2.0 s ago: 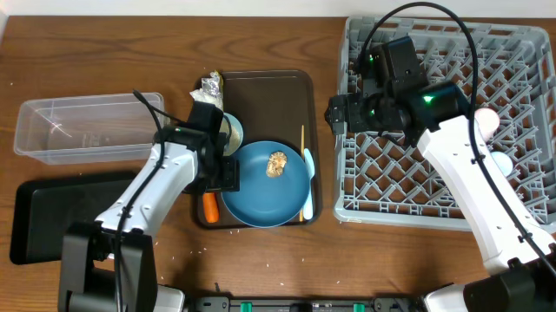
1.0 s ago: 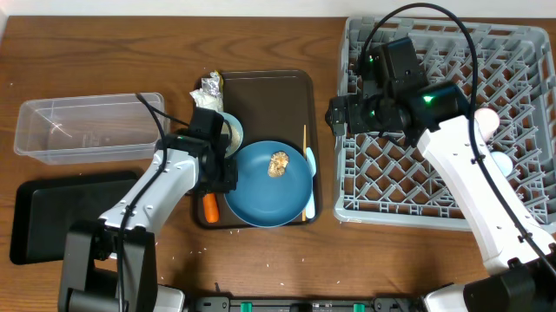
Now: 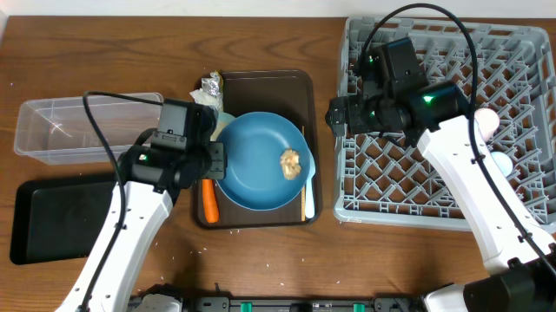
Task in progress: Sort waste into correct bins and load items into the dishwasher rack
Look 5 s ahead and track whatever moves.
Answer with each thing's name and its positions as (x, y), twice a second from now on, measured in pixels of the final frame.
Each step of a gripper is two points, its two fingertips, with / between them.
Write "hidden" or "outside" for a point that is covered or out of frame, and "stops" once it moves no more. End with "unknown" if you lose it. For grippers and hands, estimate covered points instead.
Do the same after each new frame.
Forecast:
blue plate: (261, 161) (258, 179) (260, 183) (261, 185) (261, 185) (260, 185) (259, 185) (258, 180) (262, 166) (256, 166) (247, 146)
brown food scrap: (290, 164) (281, 192) (283, 196) (285, 198) (285, 198) (285, 198) (284, 198) (284, 196) hidden hidden (226, 162)
light blue rice bowl: (217, 135) (216, 134) (215, 134) (215, 134) (215, 134) (215, 134) (215, 134) (215, 131) (215, 122) stops
crumpled foil wrapper: (208, 93) (208, 92) (208, 91) (208, 91) (208, 91) (208, 91) (208, 91) (207, 88) (202, 81) stops
robot's left gripper: (215, 157)/(216, 157) (215, 176)/(216, 176) (200, 183)/(220, 184) (246, 173)/(263, 176) (284, 189)/(300, 196) (285, 192)/(303, 202) (295, 186)/(314, 198) (299, 186)/(308, 192) (303, 184)/(304, 184) (297, 180)/(298, 181) (286, 160)/(287, 161)
robot's right gripper: (329, 117)/(373, 112) (330, 118)/(373, 113) (330, 118)/(373, 113) (330, 118)/(373, 113) (330, 118)/(373, 113) (337, 108)/(380, 105) (341, 106)/(384, 107) stops

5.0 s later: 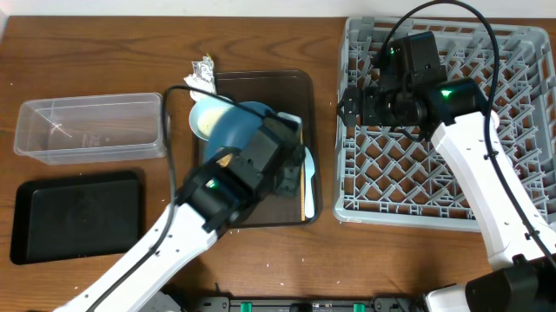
blue plate: (247, 146) (146, 149) (68, 167) (71, 159) (68, 149) (64, 145) (56, 161) (53, 165) (51, 164) (53, 175) (57, 173)
brown food scrap: (226, 162) hidden hidden hidden hidden (80, 174) (69, 189) (62, 191) (59, 189) (62, 199) (64, 196)
robot's left gripper: (286, 160)/(287, 161) (193, 144)/(195, 143) (118, 144)/(120, 143) (98, 125)/(99, 124) (89, 122)/(90, 121) (84, 120)/(85, 120) (62, 138)/(63, 138) (55, 146)/(55, 145) (56, 145)/(57, 145) (54, 151)/(54, 151) (58, 150)/(58, 150)

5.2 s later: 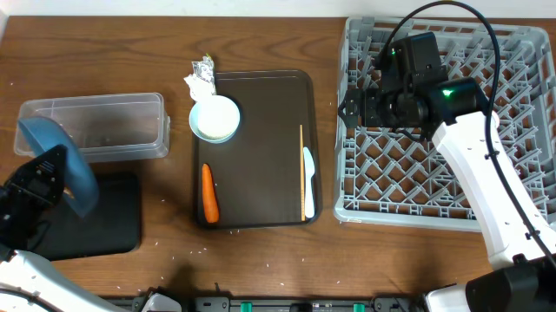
blue plate: (58, 167) (63, 153) (66, 175) (68, 190) (77, 184) (81, 176) (89, 176) (76, 189) (66, 199) (84, 186) (122, 157)
brown food scrap: (63, 189) hidden hidden (72, 209) (78, 207) hidden hidden hidden hidden hidden (68, 241)
robot's left gripper: (61, 148)/(62, 148) (70, 145)/(70, 145) (64, 166)/(64, 165) (80, 167)/(81, 167) (82, 165)/(83, 165) (86, 162)/(87, 162) (97, 169)/(97, 169) (96, 169)/(96, 169) (55, 194)/(55, 194) (65, 189)/(65, 189) (140, 154)/(140, 154)

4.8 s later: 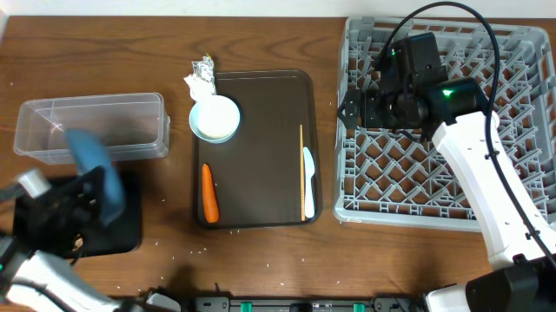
blue plate: (95, 178) (163, 127) (223, 100) (260, 96) (286, 99) (310, 102) (335, 106) (328, 79) (344, 99) (347, 77) (334, 118)
robot's left gripper: (105, 167)/(106, 167) (187, 133)/(188, 133) (240, 104)/(241, 104) (276, 114)/(277, 114) (277, 81)/(277, 82) (318, 104)/(318, 104) (342, 130)/(342, 131) (336, 79)/(336, 79) (356, 110)/(356, 111) (348, 65)/(349, 65) (355, 114)/(356, 115)
robot's right gripper: (341, 112)/(383, 113) (344, 107)/(386, 110) (421, 71)/(462, 90) (404, 74)/(446, 80) (407, 75)/(450, 84) (403, 79)/(445, 85) (411, 73)/(455, 80) (437, 71)/(483, 90) (423, 69)/(468, 79) (479, 72)/(523, 102) (434, 69)/(477, 80)

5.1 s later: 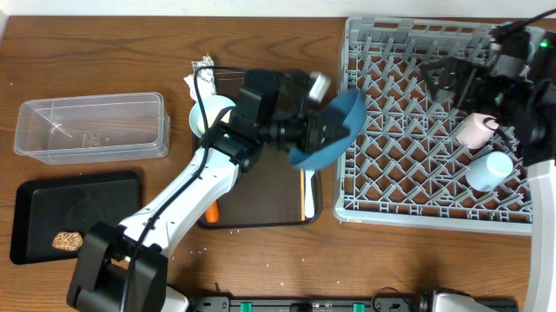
blue plate: (330, 130) (314, 130) (298, 129) (284, 125) (287, 123) (291, 123) (287, 120) (287, 120) (287, 119) (283, 130) (266, 173)
robot's left gripper: (349, 133)/(349, 134) (327, 146)/(328, 147) (315, 182)/(316, 183) (304, 183)/(304, 184) (303, 172)/(303, 173) (307, 175)/(307, 176) (304, 172)/(304, 173) (303, 171)/(303, 172) (304, 170)/(305, 171) (305, 163)/(306, 174) (303, 158)/(306, 181)
robot's right gripper: (420, 70)/(462, 78) (377, 81)/(416, 84) (356, 89)/(389, 85) (319, 111)/(351, 99) (321, 112)/(343, 106) (320, 114)/(334, 110) (322, 111)/(336, 105) (331, 109)/(340, 105) (330, 103)/(332, 102) (332, 101)/(332, 101) (350, 99)/(350, 99)

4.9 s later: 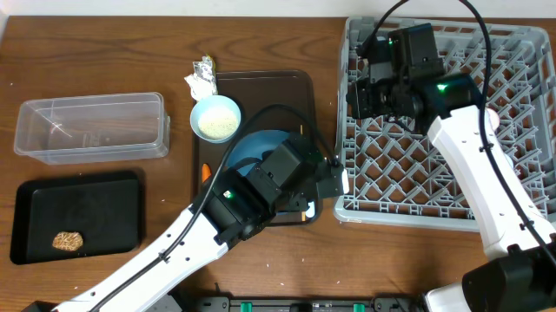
blue plate: (267, 172) (265, 176) (265, 176) (265, 176) (264, 177) (260, 176) (256, 174) (254, 171) (268, 149) (292, 113) (343, 49)
robot's left gripper: (304, 158)/(307, 179) (256, 140)/(281, 158) (276, 153)/(300, 159) (297, 155)/(314, 156) (299, 159)/(308, 158) (291, 155)/(298, 154) (299, 167)/(301, 167) (296, 168)/(297, 168) (303, 173)/(304, 173) (317, 137)/(318, 137) (356, 40)/(357, 40)
robot's right gripper: (349, 97)/(349, 97) (346, 104)/(355, 103) (355, 102)/(365, 102) (389, 101)/(399, 103) (390, 103)/(400, 105) (390, 103)/(400, 105) (390, 103)/(400, 105) (390, 103)/(401, 105) (389, 102)/(401, 104) (395, 99)/(407, 102) (472, 88)/(489, 98)

